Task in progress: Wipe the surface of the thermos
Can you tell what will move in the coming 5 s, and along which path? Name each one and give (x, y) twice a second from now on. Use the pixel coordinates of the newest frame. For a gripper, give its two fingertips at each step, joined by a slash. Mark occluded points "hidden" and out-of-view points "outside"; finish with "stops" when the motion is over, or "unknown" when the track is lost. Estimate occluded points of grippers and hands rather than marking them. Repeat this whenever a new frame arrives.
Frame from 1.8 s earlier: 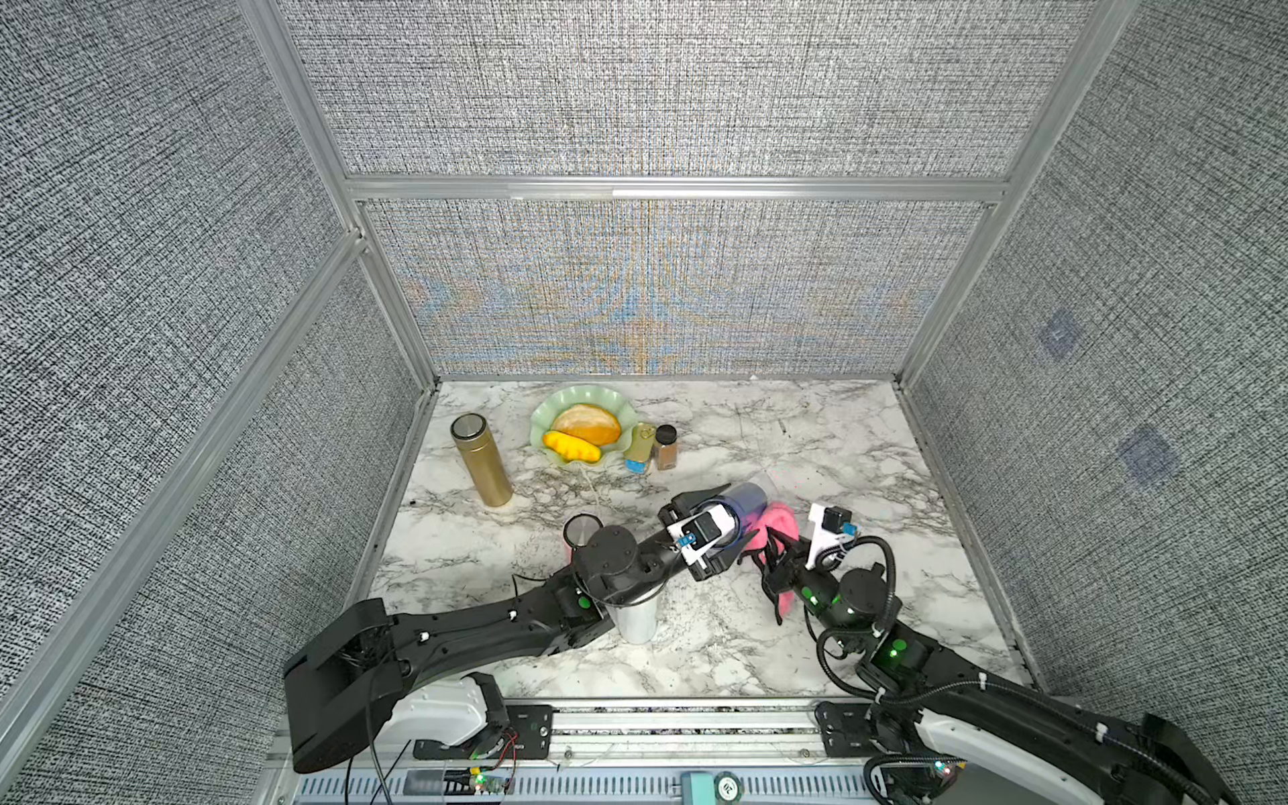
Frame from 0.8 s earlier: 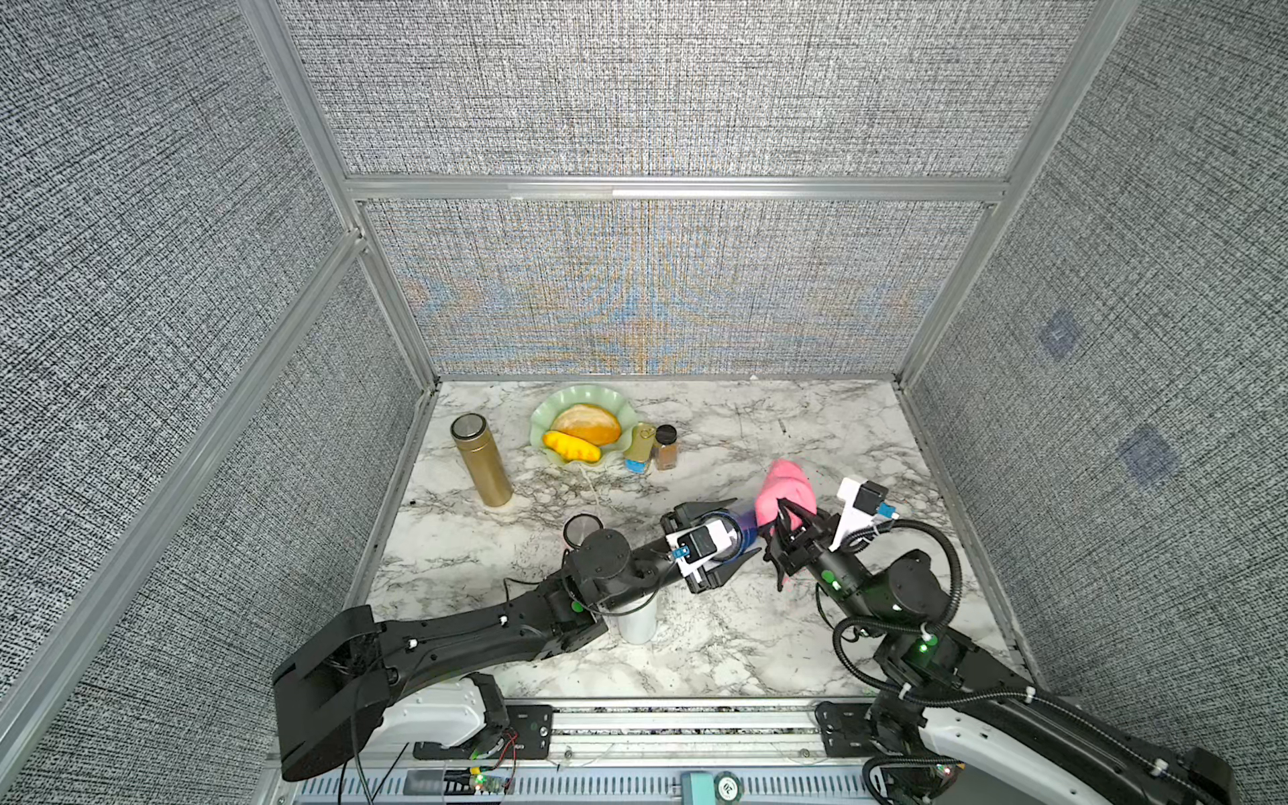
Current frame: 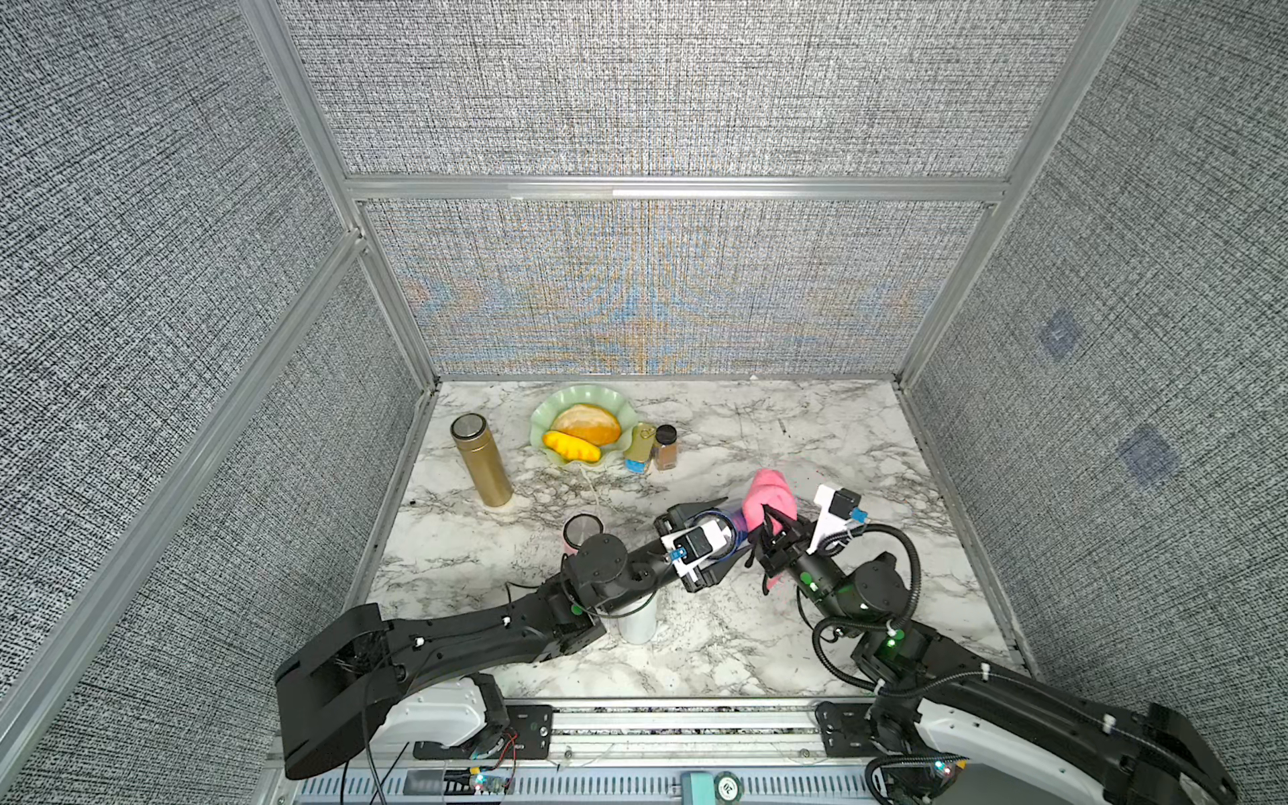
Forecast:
blue thermos: (732, 527) (731, 529) (736, 531) (742, 534) (745, 525) (747, 515) (738, 521) (745, 504) (753, 489) (747, 517) (747, 521)
robot's left gripper: (729, 501)/(752, 544) (732, 500)/(754, 544) (740, 506)/(759, 551) (746, 518)/(761, 563) (749, 514)/(763, 558) (762, 504)/(771, 550) (764, 520)/(763, 565) (774, 517)/(765, 558) (782, 509)/(768, 546) (776, 531)/(757, 566) (775, 531)/(754, 565)
robot's right gripper: (751, 503)/(754, 502) (756, 503)/(758, 502) (762, 511)/(765, 510) (763, 524)/(765, 523) (757, 528)/(759, 527) (772, 502)/(775, 501) (767, 504)/(769, 503) (761, 516)/(764, 515) (765, 516)/(768, 515) (772, 502)/(774, 501) (768, 503)/(770, 501)

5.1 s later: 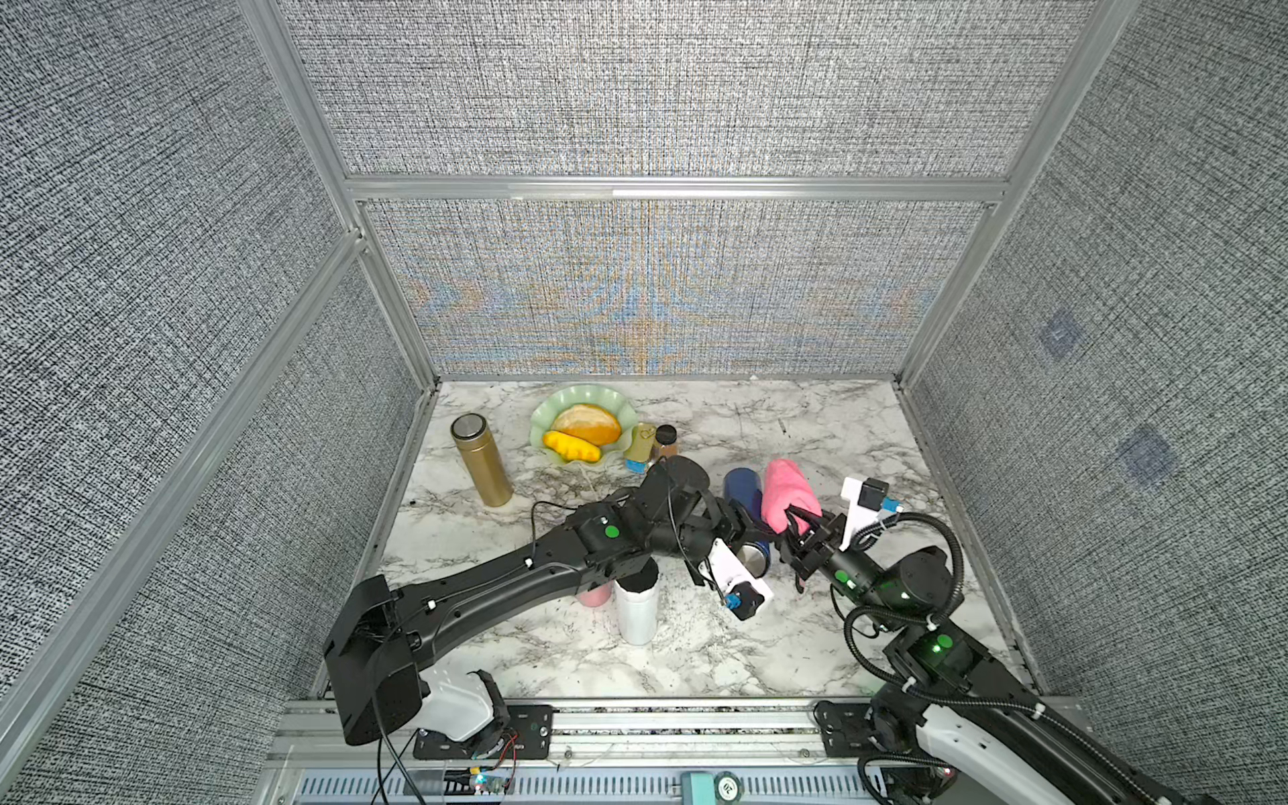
blue thermos: (747, 521) (747, 526) (742, 538) (742, 544) (741, 549) (742, 554) (760, 507) (782, 453) (772, 451) (755, 463) hidden
pink cloth: (791, 509) (787, 515) (780, 533) (774, 524) (769, 515) (773, 520) (791, 527) (778, 525) (764, 531) (766, 543) (768, 542)
robot's left gripper: (777, 534)/(755, 567) (778, 541)/(753, 573) (773, 553)/(746, 584) (768, 562)/(740, 593) (772, 568)/(742, 597) (777, 571)/(747, 598) (778, 540)/(764, 580) (766, 417)/(800, 457) (742, 425)/(786, 434) (711, 429)/(757, 433) (715, 429)/(761, 429)
robot's right gripper: (770, 501)/(773, 500) (769, 503)/(771, 502) (763, 509)/(766, 509) (756, 517)/(759, 517) (749, 504)/(751, 503) (759, 500)/(761, 498) (776, 508)/(779, 508) (759, 517)/(762, 516) (749, 498)/(752, 497) (741, 501)/(745, 499) (751, 514)/(755, 513)

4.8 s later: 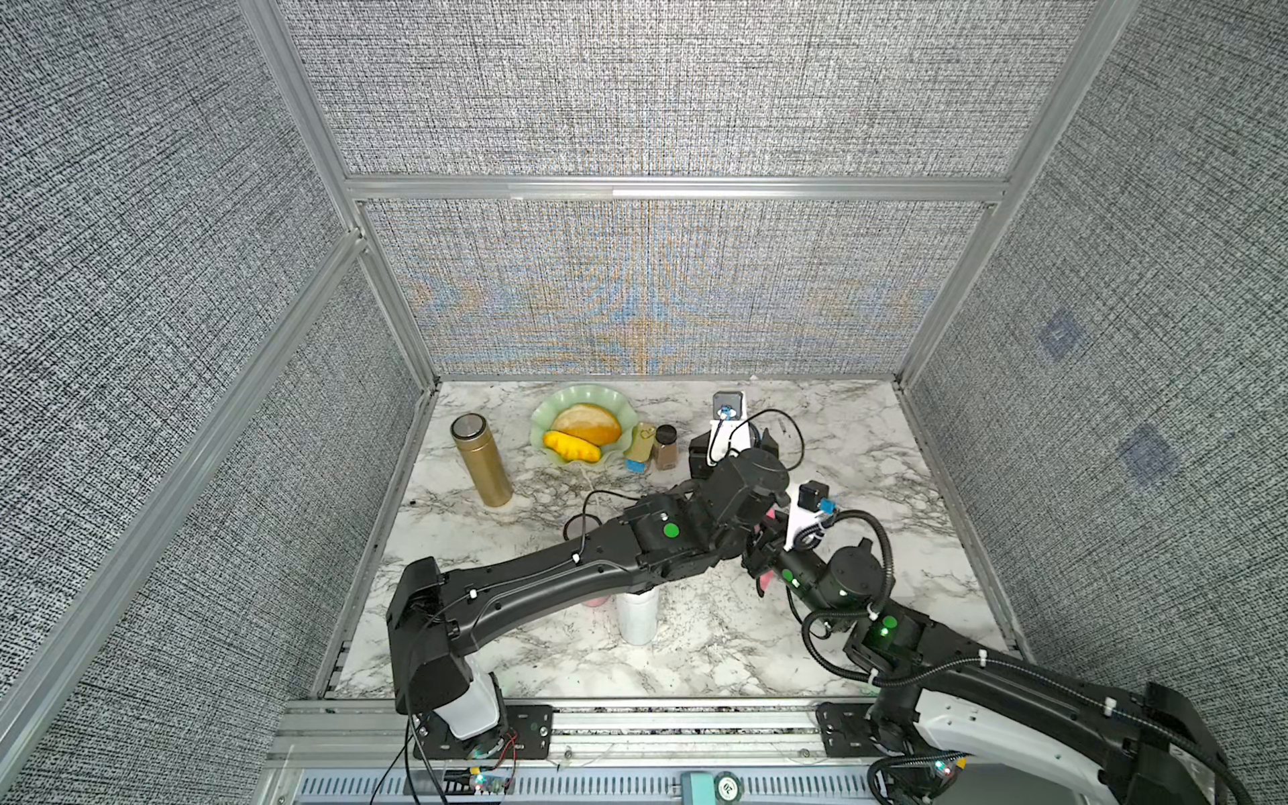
pink cloth: (767, 545) (770, 537) (769, 539) (767, 544) (764, 544) (758, 532) (753, 528) (753, 533) (756, 530) (761, 520) (766, 519)
robot's left gripper: (719, 429)/(764, 431) (716, 424)/(762, 422) (727, 422)/(773, 417) (732, 431)/(778, 425) (733, 438)/(777, 430) (719, 443)/(759, 425) (712, 442)/(748, 418) (715, 436)/(750, 410) (701, 448)/(737, 424) (683, 460)/(721, 439) (712, 435)/(756, 432)
robot's right gripper: (734, 501)/(738, 500) (749, 475)/(753, 474) (760, 480)/(763, 479) (764, 497)/(768, 496) (740, 508)/(744, 507) (740, 495)/(744, 494) (729, 478)/(733, 477) (741, 465)/(745, 465) (759, 470)/(762, 470) (747, 483)/(751, 483) (755, 494)/(759, 494)

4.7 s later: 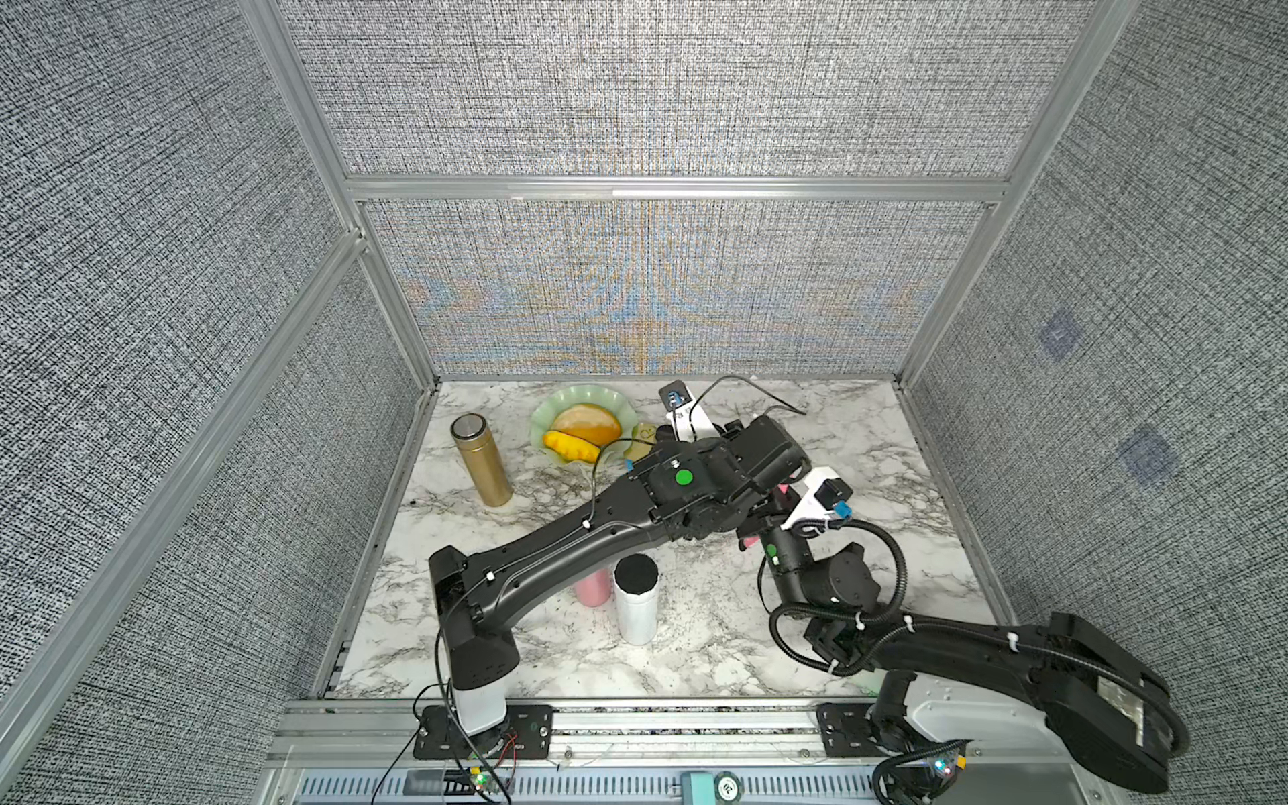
blue thermos: hidden hidden hidden (757, 511) (745, 489) (726, 470) (715, 474) (709, 482) (709, 485) (714, 480) (722, 471)
pink cloth: (763, 515) (769, 522) (775, 529) (774, 544) (789, 531) (798, 515) (794, 509) (792, 497) stops
robot's left gripper: (689, 450)/(729, 431) (738, 433)/(782, 448) (748, 444)/(784, 478) (755, 472)/(785, 515) (730, 455)/(765, 491) (744, 441)/(774, 476) (767, 463)/(784, 498) (758, 456)/(774, 493) (751, 467)/(767, 504) (749, 464)/(766, 501) (750, 455)/(770, 492)
robot's right gripper: (752, 461)/(756, 460) (772, 501)/(776, 501) (784, 490)/(788, 490) (744, 506)/(747, 506) (789, 498)/(792, 497) (776, 503)/(778, 500) (778, 486)/(781, 483) (770, 485)/(773, 483) (765, 475)/(769, 474) stops

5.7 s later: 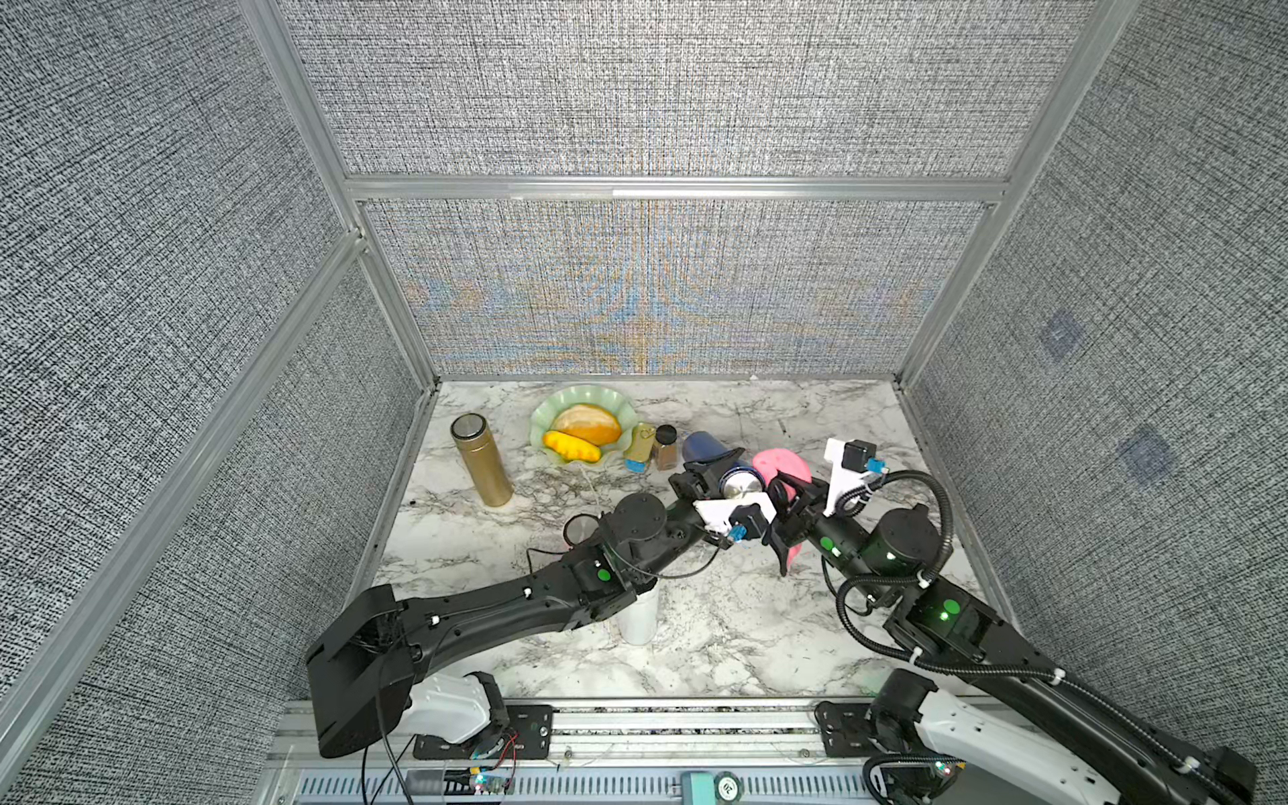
blue thermos: (722, 465) (715, 467) (714, 478) (719, 462) (722, 460) (716, 470) (713, 482) (727, 449) (710, 387) (715, 396) (728, 405)
pink cloth: (783, 491) (783, 511) (778, 511) (782, 511) (768, 509) (770, 499) (771, 488) (788, 506) (774, 485) (745, 485) (738, 481)
robot's left gripper: (741, 447)/(761, 486) (726, 440)/(752, 485) (726, 447)/(753, 494) (712, 409)/(744, 446) (744, 433)/(766, 471) (753, 465)/(768, 502) (749, 459)/(765, 498) (727, 415)/(761, 455) (688, 317)/(740, 346) (696, 340)/(743, 372) (720, 349)/(764, 381)
robot's right gripper: (764, 469)/(767, 468) (768, 486)/(772, 485) (746, 487)/(749, 486) (784, 502)/(786, 499) (748, 495)/(750, 493) (750, 470)/(753, 468) (753, 465)/(756, 464) (783, 481)/(786, 482) (768, 462)/(771, 461) (730, 471)/(733, 469) (724, 467)/(727, 466)

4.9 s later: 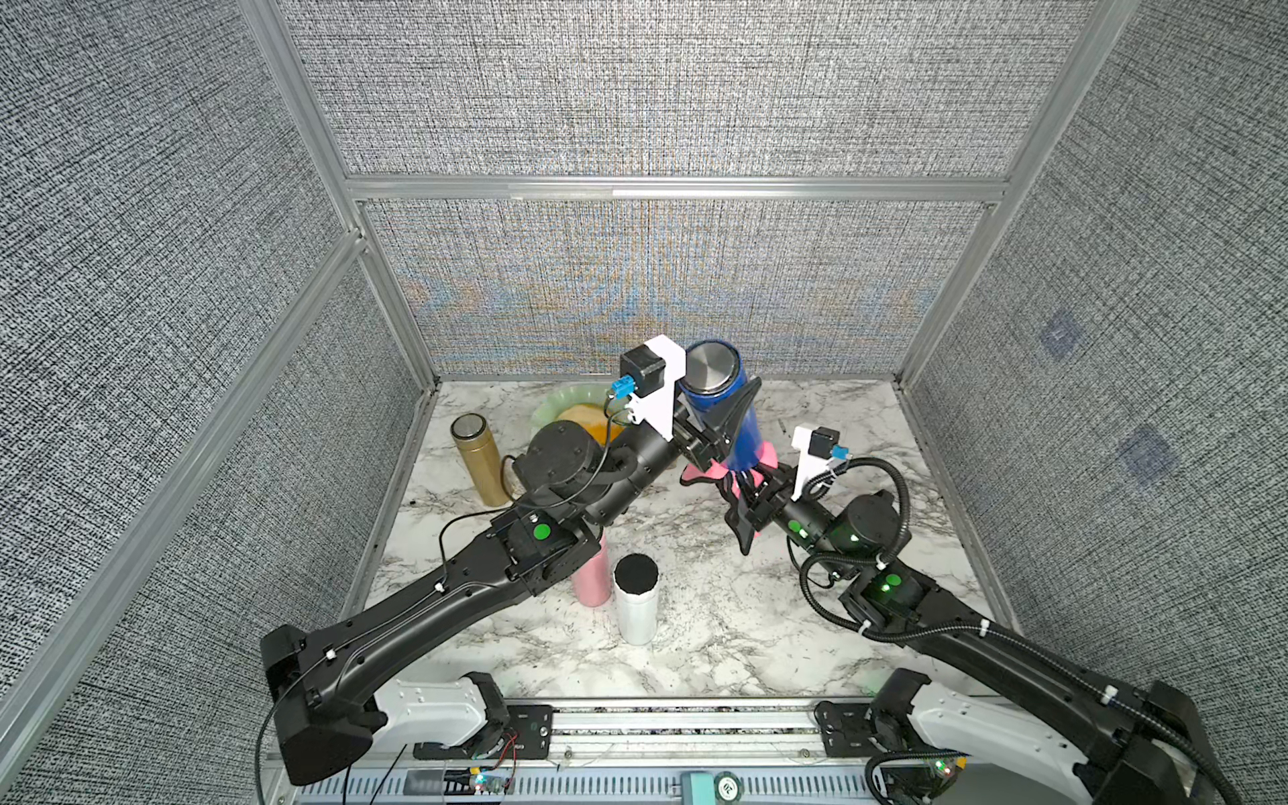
blue thermos: (727, 405) (735, 405) (732, 402) (729, 401) (729, 402) (744, 407) (763, 411) (764, 410) (717, 394) (576, 374) hidden
pink cloth: (737, 479) (743, 487) (743, 489) (744, 487) (746, 486) (752, 489) (750, 493) (768, 492) (799, 499) (838, 506) (841, 503)
robot's left gripper: (712, 346)/(757, 378) (720, 345)/(764, 375) (719, 343)/(763, 374) (718, 343)/(762, 373) (713, 346)/(757, 375) (728, 348)/(772, 378) (753, 350)/(795, 380) (754, 350)/(795, 380) (713, 329)/(759, 355) (510, 363)/(558, 365) (497, 419)/(537, 416)
robot's right gripper: (730, 454)/(732, 453) (737, 467)/(740, 465) (737, 470)/(739, 468) (733, 469)/(736, 468) (743, 462)/(746, 461) (751, 465)/(753, 464) (747, 468)/(749, 467) (759, 470)/(761, 469) (807, 484)/(810, 483) (846, 490)/(850, 491) (847, 494)/(852, 495)

